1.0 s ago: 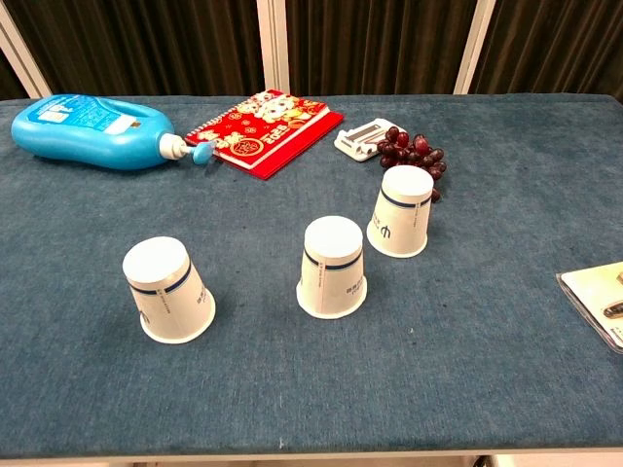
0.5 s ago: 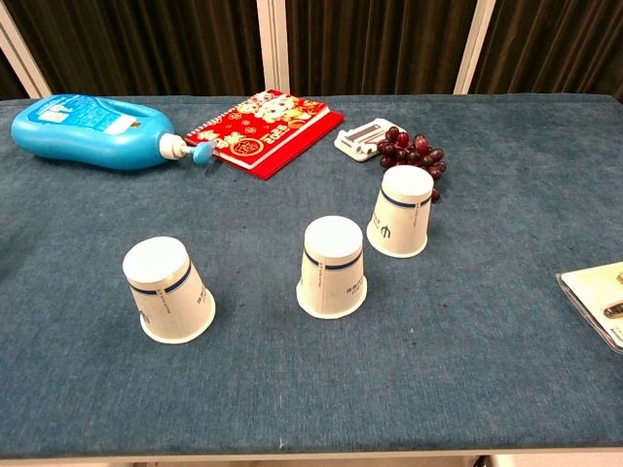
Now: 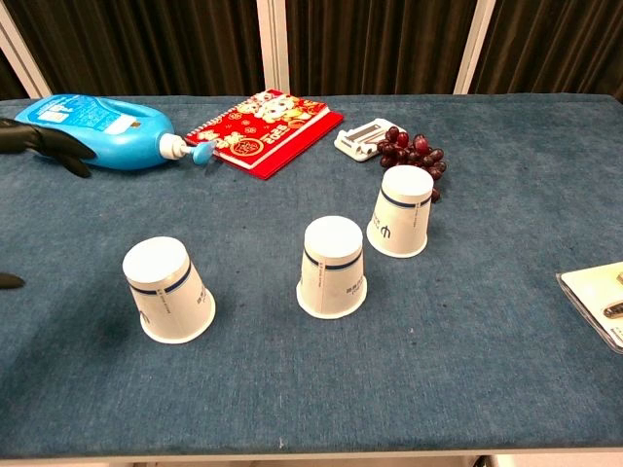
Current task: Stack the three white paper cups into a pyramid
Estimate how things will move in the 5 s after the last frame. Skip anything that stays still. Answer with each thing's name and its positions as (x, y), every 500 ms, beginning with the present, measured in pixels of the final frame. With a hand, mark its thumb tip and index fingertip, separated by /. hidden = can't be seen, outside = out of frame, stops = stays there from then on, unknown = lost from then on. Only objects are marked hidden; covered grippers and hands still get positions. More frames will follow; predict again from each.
white paper cup with blue stripe: (168, 290) (168, 290) (169, 288) (185, 278) (237, 261) (261, 266) (259, 271) stops
white paper cup with blue stripe: (401, 212) (401, 212) (401, 212) (401, 212) (401, 212) (401, 212) (401, 212) (400, 212) (385, 188) (354, 130) (298, 169)
left robot hand: (23, 282)/(95, 156) (116, 297)/(157, 208) (157, 301)/(176, 236) (178, 291)/(183, 233) (232, 272)/(234, 215) (251, 267)/(255, 206) (178, 230)/(196, 144) (29, 178)/(34, 103) (7, 176)/(0, 124) outside outside
right robot hand: outside outside outside outside outside outside outside (443, 209)/(396, 151) (406, 189)/(368, 143) (381, 132)/(338, 74) (324, 170)/(271, 114)

